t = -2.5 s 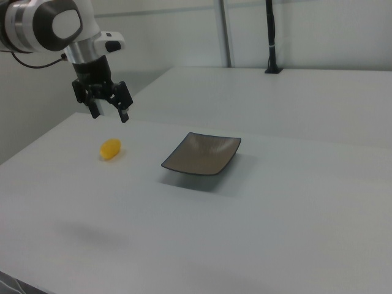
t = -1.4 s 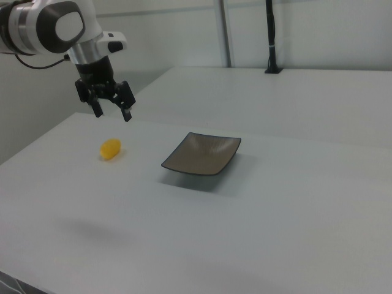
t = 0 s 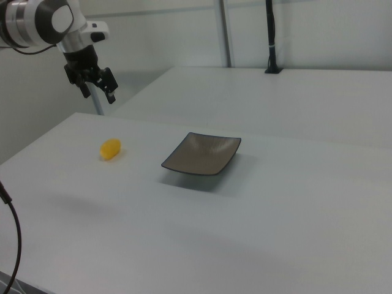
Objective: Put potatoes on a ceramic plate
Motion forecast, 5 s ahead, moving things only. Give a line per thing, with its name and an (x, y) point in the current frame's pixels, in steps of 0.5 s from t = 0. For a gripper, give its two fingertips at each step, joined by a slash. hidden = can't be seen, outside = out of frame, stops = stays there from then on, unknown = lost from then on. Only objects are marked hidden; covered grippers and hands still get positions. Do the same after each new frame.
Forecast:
yellow potato: (110, 149) (110, 149) (110, 149) (110, 149) (110, 149) (110, 150) (110, 149) (109, 138) (107, 127) (110, 115) (115, 102)
gripper: (112, 102)/(89, 97) (110, 102)/(90, 95) (114, 111)/(95, 104) (111, 126)/(92, 122) (113, 139)/(94, 135) (117, 147)/(98, 144) (119, 150)/(100, 147) (117, 149)/(105, 147) (115, 137)/(103, 135) (118, 104)/(105, 102) (120, 96)/(105, 94)

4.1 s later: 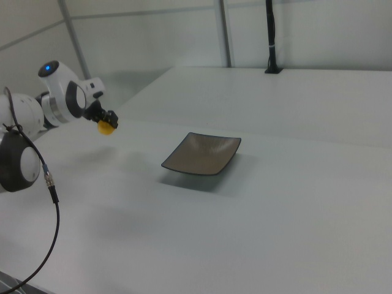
yellow potato: (107, 124) (112, 111) (116, 98) (141, 107) (171, 121) (194, 135) (202, 149) (201, 152) (201, 156) stops
gripper: (116, 127)/(103, 125) (117, 99)/(104, 96) (125, 98)/(109, 96) (156, 112)/(138, 111) (190, 126)/(173, 125) (205, 138)/(189, 136) (211, 151)/(196, 149) (210, 155)/(193, 153) (209, 139)/(186, 137) (179, 121)/(153, 119) (143, 116)/(117, 111)

